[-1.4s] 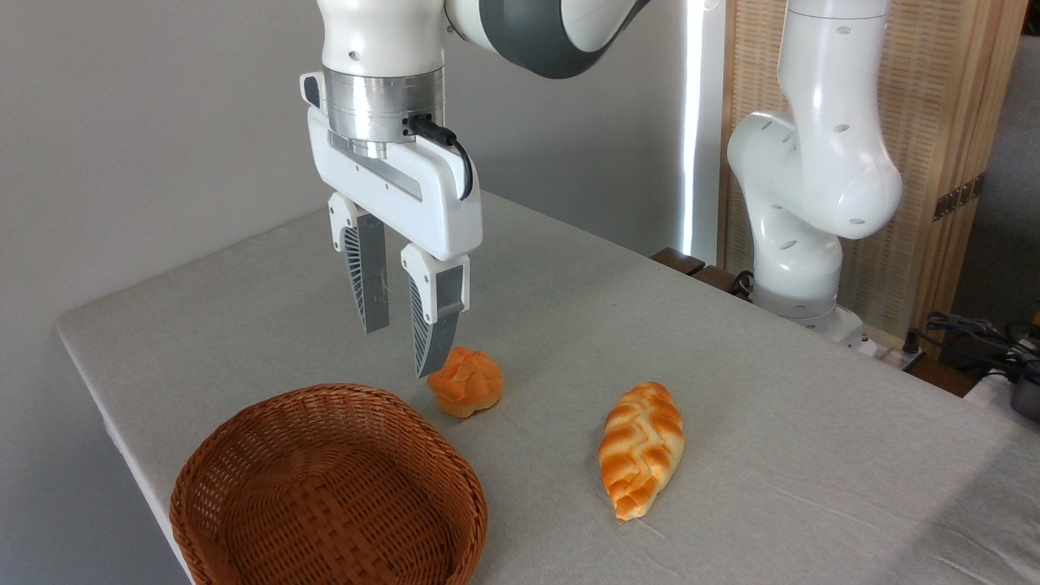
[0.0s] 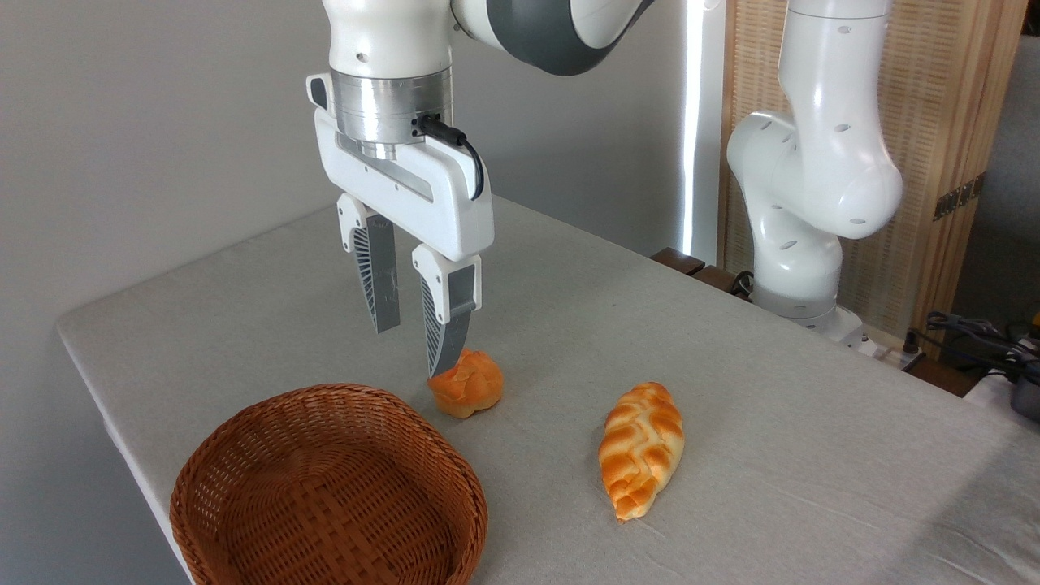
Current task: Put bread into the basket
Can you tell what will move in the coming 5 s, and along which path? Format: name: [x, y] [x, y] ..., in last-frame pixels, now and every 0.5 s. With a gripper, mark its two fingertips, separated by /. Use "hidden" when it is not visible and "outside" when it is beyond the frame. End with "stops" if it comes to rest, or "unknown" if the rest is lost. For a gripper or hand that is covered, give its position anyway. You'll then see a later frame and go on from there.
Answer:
robot gripper: [387, 328]/[440, 374] [387, 328]/[440, 374] [387, 328]/[440, 374] [402, 332]/[451, 377] [421, 337]/[465, 381] [437, 343]/[477, 384] [446, 351]/[483, 388] [455, 359]/[486, 391] [465, 367]/[481, 388] stops

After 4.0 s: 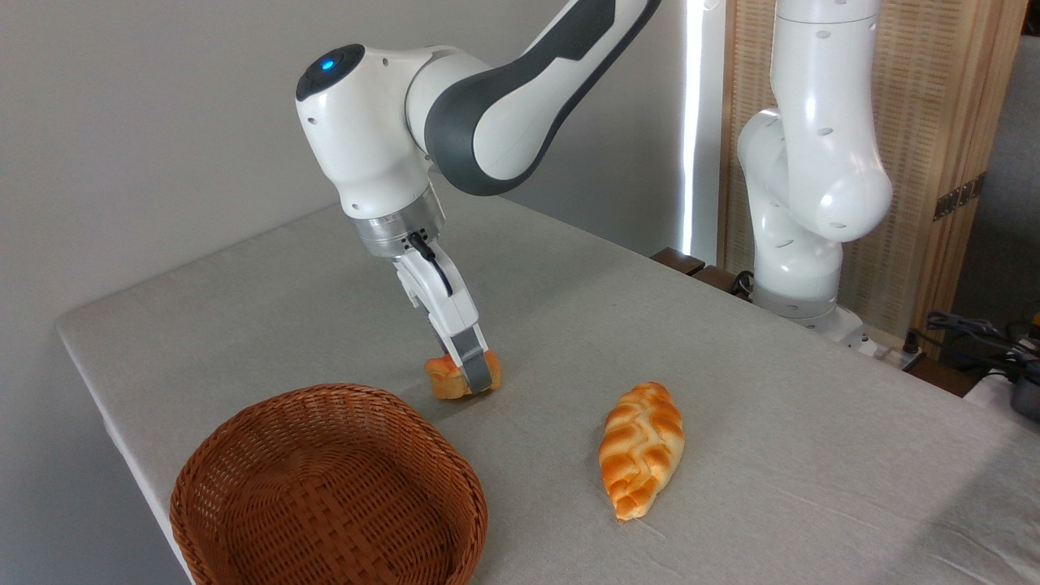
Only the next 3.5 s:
small round bread roll: [463, 374] [462, 374] [460, 374] [428, 387] [376, 410] [323, 433] [296, 440] [286, 437]
robot gripper: [465, 367]/[481, 388] [463, 368]/[478, 387] [462, 369]/[476, 386] [426, 367]/[442, 389] [366, 365]/[387, 396] [307, 362]/[332, 402] [296, 350]/[326, 395] [319, 332]/[353, 379]

